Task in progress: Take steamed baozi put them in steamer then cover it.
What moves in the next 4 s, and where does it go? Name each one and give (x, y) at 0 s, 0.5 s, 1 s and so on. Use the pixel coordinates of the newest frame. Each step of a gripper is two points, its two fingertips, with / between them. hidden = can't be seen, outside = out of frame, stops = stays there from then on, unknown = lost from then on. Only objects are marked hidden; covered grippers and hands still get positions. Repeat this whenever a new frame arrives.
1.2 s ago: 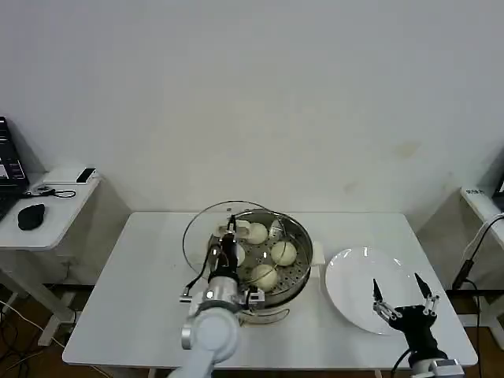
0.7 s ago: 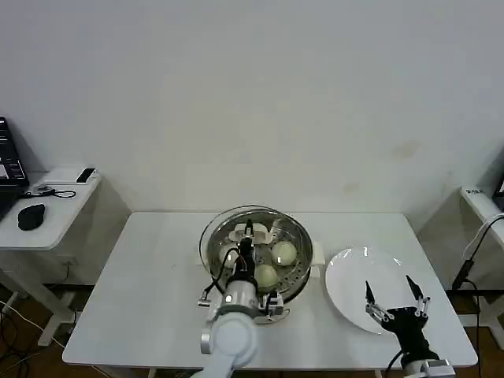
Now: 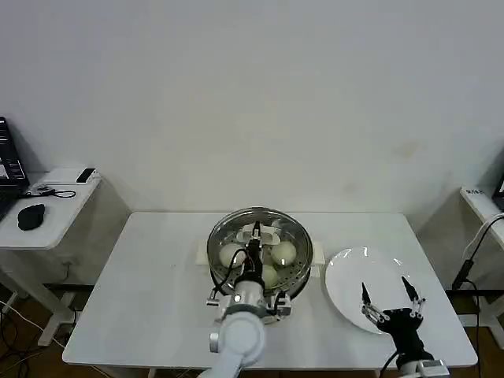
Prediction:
robot's left gripper: (263, 226)/(263, 226) (266, 229)/(266, 229) (266, 220)/(267, 240) (272, 222)/(273, 242) (251, 227)/(257, 248) (174, 231)/(200, 246) (118, 265)/(154, 267) (109, 295)/(144, 294) (114, 304)/(148, 303)
robot's right gripper: (367, 279)/(400, 274) (363, 279)/(396, 274) (359, 279)/(392, 274) (358, 280)/(391, 275) (357, 283)/(389, 279) (359, 285)/(391, 280) (350, 296)/(380, 288) (338, 311)/(367, 301) (335, 317)/(363, 307)

